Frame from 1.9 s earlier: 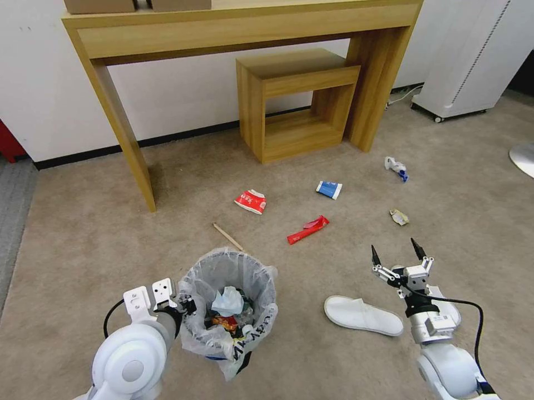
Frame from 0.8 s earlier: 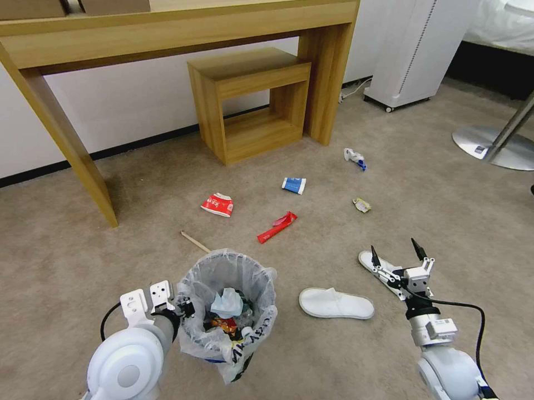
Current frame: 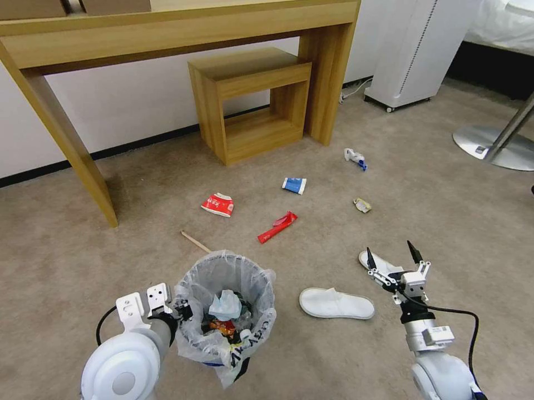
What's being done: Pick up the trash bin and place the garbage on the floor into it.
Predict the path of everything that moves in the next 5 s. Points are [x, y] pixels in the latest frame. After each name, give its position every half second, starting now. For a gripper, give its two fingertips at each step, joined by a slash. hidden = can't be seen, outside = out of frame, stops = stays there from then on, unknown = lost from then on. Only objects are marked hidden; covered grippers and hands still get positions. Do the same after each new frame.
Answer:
white slipper: [336, 304] [329, 302] [323, 300] [323, 304] [324, 307] [324, 308] [325, 309] stops
white slipper: [390, 276] [380, 272] [372, 268] [373, 271] [374, 274] [375, 275] [376, 276] stops
robot's right gripper: [410, 243]/[369, 250] [409, 241]/[369, 248] [405, 239]/[366, 246] [397, 244]/[359, 250] [398, 242]/[360, 249] [396, 242]/[358, 249] [395, 242]/[357, 249] [391, 244]/[354, 251] [391, 245]/[355, 251] [388, 245]/[353, 252] [394, 232]/[357, 239]

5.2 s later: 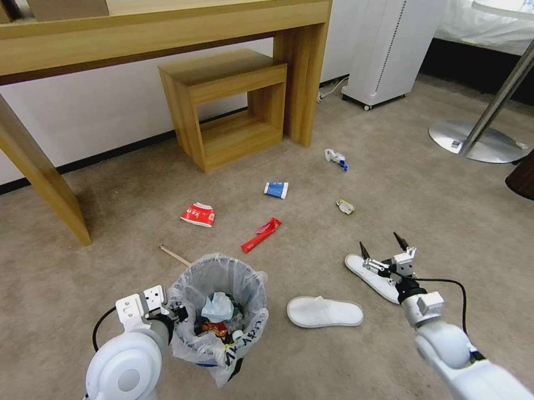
trash bin with plastic liner: [218, 315] [219, 316] [215, 313] [211, 310] [210, 311] [209, 313] [208, 310] [208, 308] [207, 305] stops
white slipper: [325, 312] [325, 312] [325, 312] [325, 312] [325, 312] [325, 312] [326, 315] [325, 316] [311, 275] [260, 212] [221, 210]
robot's left gripper: [180, 304]/[180, 304] [182, 308]/[182, 307] [176, 311]/[177, 311] [173, 303]/[173, 303] [172, 304]/[172, 304] [170, 307]/[170, 307] [170, 304]/[170, 304] [170, 302]/[170, 302] [169, 301]/[170, 301] stops
robot's right gripper: [398, 231]/[362, 239] [365, 252]/[343, 271] [331, 271]/[320, 296] [320, 284]/[310, 308] [319, 290]/[309, 315] [314, 297]/[304, 321] [311, 295]/[305, 307] [307, 293]/[307, 293] [303, 278]/[303, 278] [265, 179]/[265, 179] [168, 174]/[168, 174]

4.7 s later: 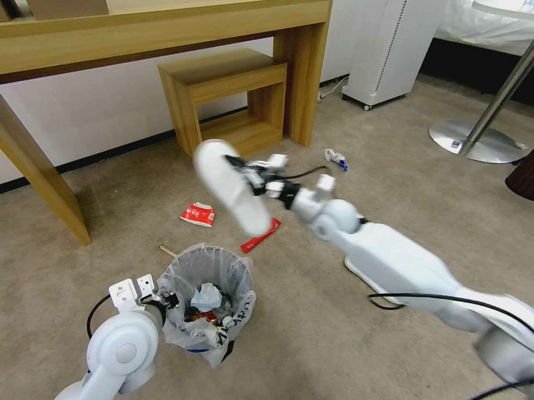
trash bin with plastic liner: [208, 301] [207, 302] [206, 303] [206, 304] [205, 304] [207, 307] [209, 310] [209, 312] [209, 313] [209, 316] [210, 317]
white slipper: [232, 188] [214, 224] [197, 261] [188, 285] [195, 290] [199, 296] [202, 299] [203, 300] [203, 301] [202, 304] [203, 306]
white slipper: [378, 279] [378, 279] [378, 279] [378, 279] [378, 279] [378, 279] [378, 279] [366, 275] [335, 264] [321, 261] [320, 266]
robot's left gripper: [170, 295]/[170, 295] [167, 299]/[167, 299] [167, 296]/[167, 296] [166, 299]/[167, 299] [164, 299]/[165, 299] [167, 298]/[168, 298] [170, 302]/[171, 302] [170, 303]/[170, 303] [169, 305]/[169, 305] [169, 307]/[169, 307] [169, 309]/[169, 309]
robot's right gripper: [237, 157]/[237, 157] [157, 195]/[157, 195] [159, 234]/[159, 234] [174, 247]/[167, 258] [218, 180]/[198, 201] [326, 187]/[300, 201] [350, 231]/[323, 243] [352, 237]/[325, 249] [347, 236]/[320, 248] stops

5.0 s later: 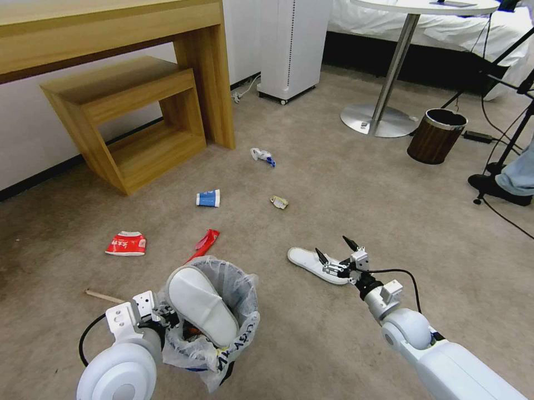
white slipper: [320, 266] [322, 277] [325, 292] [330, 312] [330, 312] [330, 312] [329, 312] [327, 306] [325, 275] [322, 245] [224, 212]
robot's right gripper: [345, 237]/[317, 249] [346, 237]/[319, 250] [348, 238]/[321, 250] [352, 239]/[324, 250] [364, 291]/[336, 300] [373, 288]/[347, 300] [353, 297]/[330, 311] [343, 304]/[327, 316] [338, 301]/[333, 305] [329, 248]/[329, 249] [255, 189]/[255, 189]

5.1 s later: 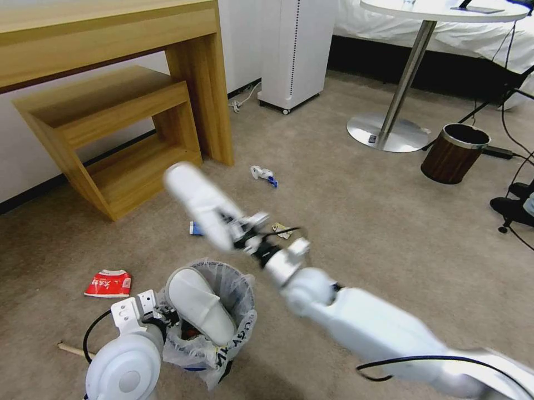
trash bin with plastic liner: [209, 319] [207, 318] [205, 317] [205, 317] [205, 317] [202, 315] [197, 314] [196, 316] [194, 317] stops
white slipper: [200, 306] [198, 304] [196, 303] [195, 304] [195, 305] [192, 303] [188, 302] [187, 305] [186, 307] stops
white slipper: [204, 206] [194, 249] [186, 285] [190, 287] [193, 289] [193, 289] [188, 287] [186, 290] [185, 291] stops
robot's left gripper: [168, 310]/[169, 310] [164, 309]/[164, 308] [166, 309]/[166, 309] [167, 306]/[167, 306] [166, 308]/[166, 308] [160, 307]/[160, 307] [155, 306]/[155, 306] [153, 309]/[153, 309] [150, 310]/[151, 310] stops
robot's right gripper: [225, 204]/[225, 204] [173, 255]/[173, 255] [192, 283]/[192, 283] [199, 287]/[190, 295] [206, 273]/[183, 294] [234, 201]/[204, 217] [293, 194]/[264, 201] [306, 218]/[277, 225] [303, 225]/[275, 231] [303, 229]/[274, 236] [307, 232]/[278, 240]

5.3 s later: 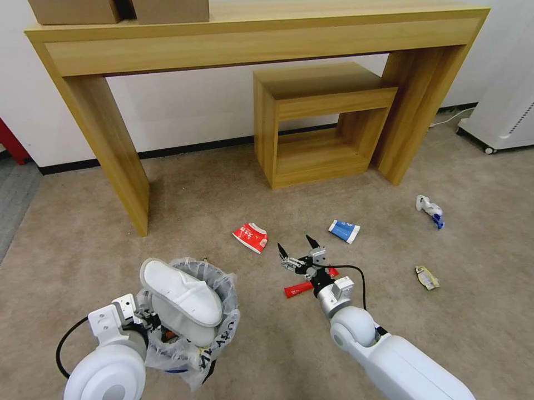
robot's right gripper: [308, 236]/[279, 244] [340, 229]/[310, 234] [369, 238]/[337, 239] [363, 239]/[331, 241] [365, 237]/[333, 240] [369, 237]/[337, 240] [399, 243]/[364, 242] [425, 248]/[387, 245] [439, 252]/[399, 248] [426, 252]/[388, 250] [386, 237]/[361, 256]

